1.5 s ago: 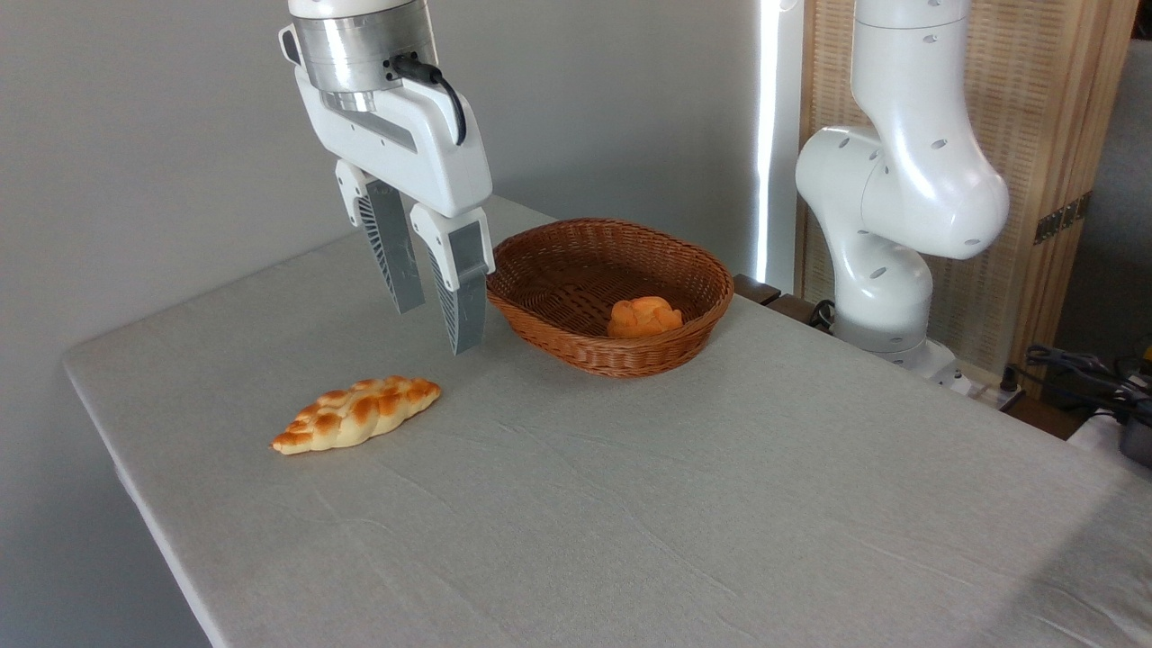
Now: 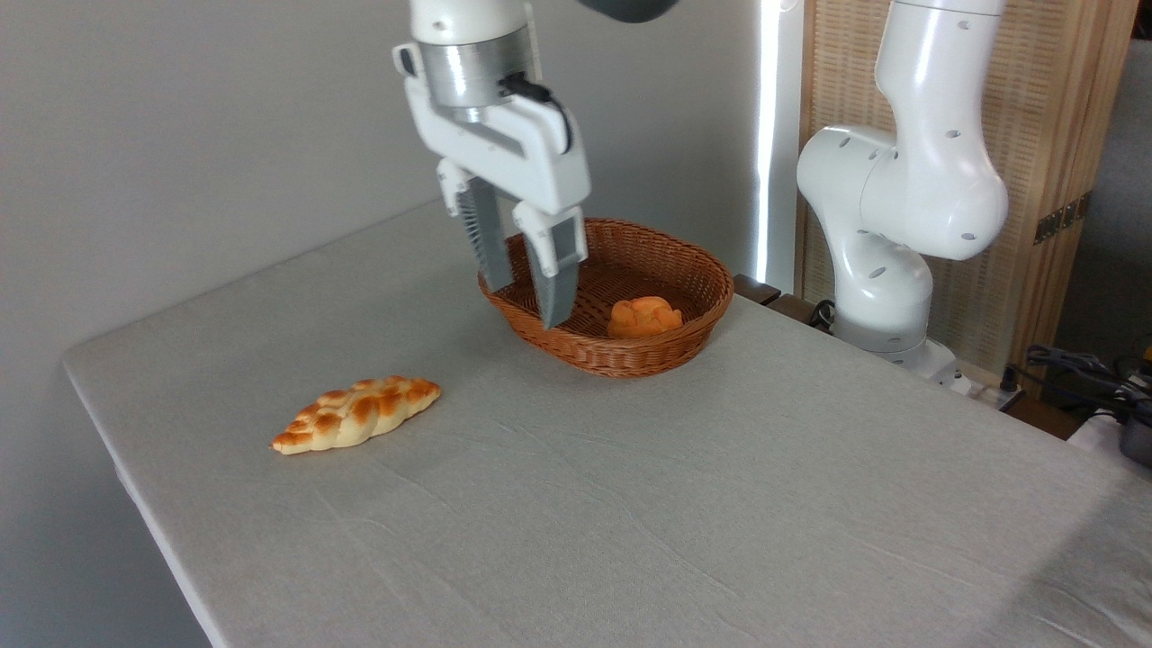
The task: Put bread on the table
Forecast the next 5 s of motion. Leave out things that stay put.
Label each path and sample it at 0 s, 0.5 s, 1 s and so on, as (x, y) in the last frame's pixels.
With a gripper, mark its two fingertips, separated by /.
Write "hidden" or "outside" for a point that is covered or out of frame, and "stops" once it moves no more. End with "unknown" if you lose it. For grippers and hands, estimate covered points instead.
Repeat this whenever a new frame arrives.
orange muffin-shaped bread: (644, 326) (644, 326) (644, 326) (644, 328) (643, 328) (643, 326) (629, 300) (585, 302) (512, 401) (452, 481) (443, 481)
white gripper with gray fingers: (500, 286)/(556, 324) (576, 270)/(616, 301) (608, 286)/(641, 315) (616, 306)/(646, 333) (622, 309)/(643, 329) (626, 310)/(641, 324) (612, 279)/(624, 293) (569, 280)/(580, 294) (497, 376)/(510, 394) (437, 454)/(452, 473) (396, 385)/(432, 423)

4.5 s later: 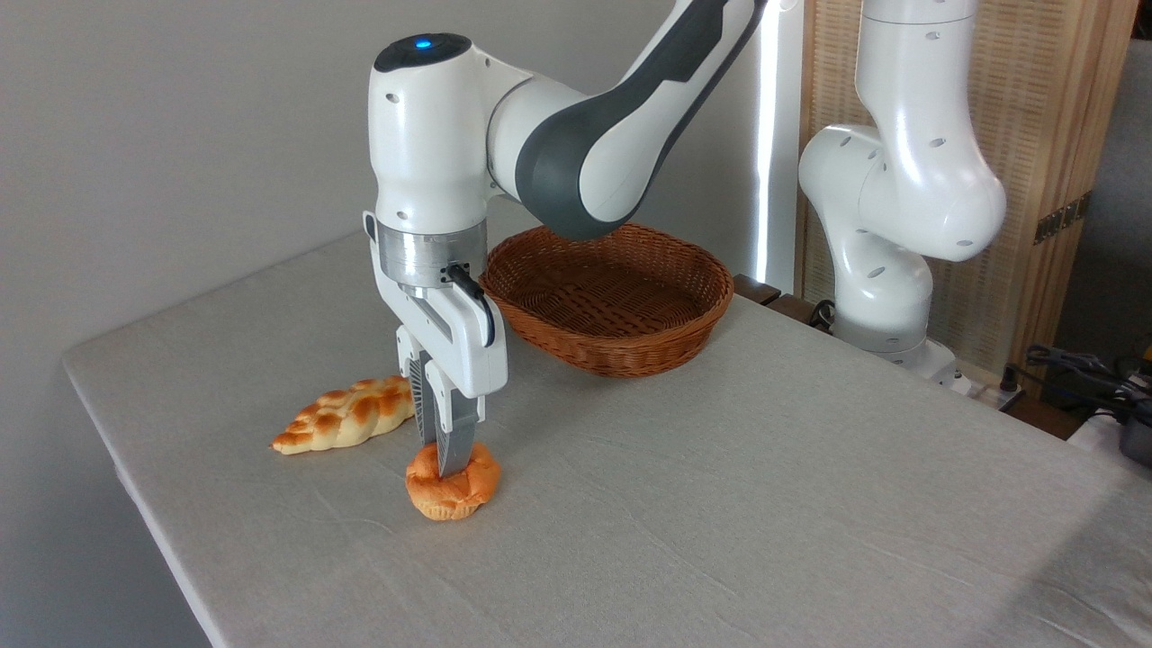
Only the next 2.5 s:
white gripper with gray fingers: (437, 454)/(452, 473) (396, 385)/(432, 423) (391, 304)/(443, 347) (391, 301)/(441, 344) (403, 315)/(459, 358) (405, 317)/(461, 358)

